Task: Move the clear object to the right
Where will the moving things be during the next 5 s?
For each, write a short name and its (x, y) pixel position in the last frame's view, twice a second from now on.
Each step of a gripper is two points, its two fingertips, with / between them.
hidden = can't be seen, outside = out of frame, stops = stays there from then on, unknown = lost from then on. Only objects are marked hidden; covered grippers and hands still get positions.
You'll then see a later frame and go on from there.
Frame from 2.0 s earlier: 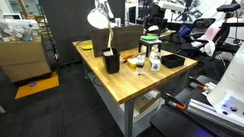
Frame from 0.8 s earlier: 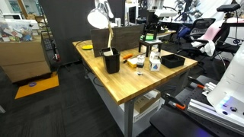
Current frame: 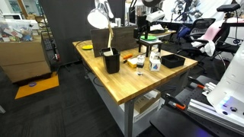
gripper: (145, 39)/(138, 43) (144, 40)/(137, 44) (144, 42)/(137, 47) (144, 47)/(138, 52) (144, 51)/(138, 56) (144, 51)/(137, 56) (145, 55)/(139, 59) (143, 55)/(137, 60) (143, 60)/(138, 64) (141, 61)/(138, 63) (141, 61)/(138, 63)

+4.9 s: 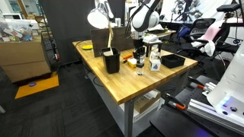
clear hourglass with dark band: (140, 65) (139, 64) (137, 64) (134, 64) (132, 65) (131, 64) (131, 64) (131, 66) (126, 64) (126, 64) (126, 66)
gripper: (141, 61)/(138, 63) (140, 60)/(137, 63) (138, 59)/(134, 61) (135, 59)/(129, 61) (134, 60)/(128, 62) (133, 60)/(127, 61) (134, 60)/(127, 62) (134, 62)/(127, 63) (129, 60)/(123, 60) (129, 61)/(123, 61) (129, 62)/(122, 62)

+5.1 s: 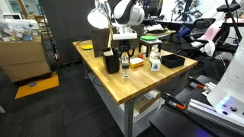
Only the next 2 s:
gripper: (128, 62)/(122, 63) (128, 64)/(121, 65) (129, 64)/(119, 64) (130, 62)/(117, 63) (129, 61)/(116, 62)

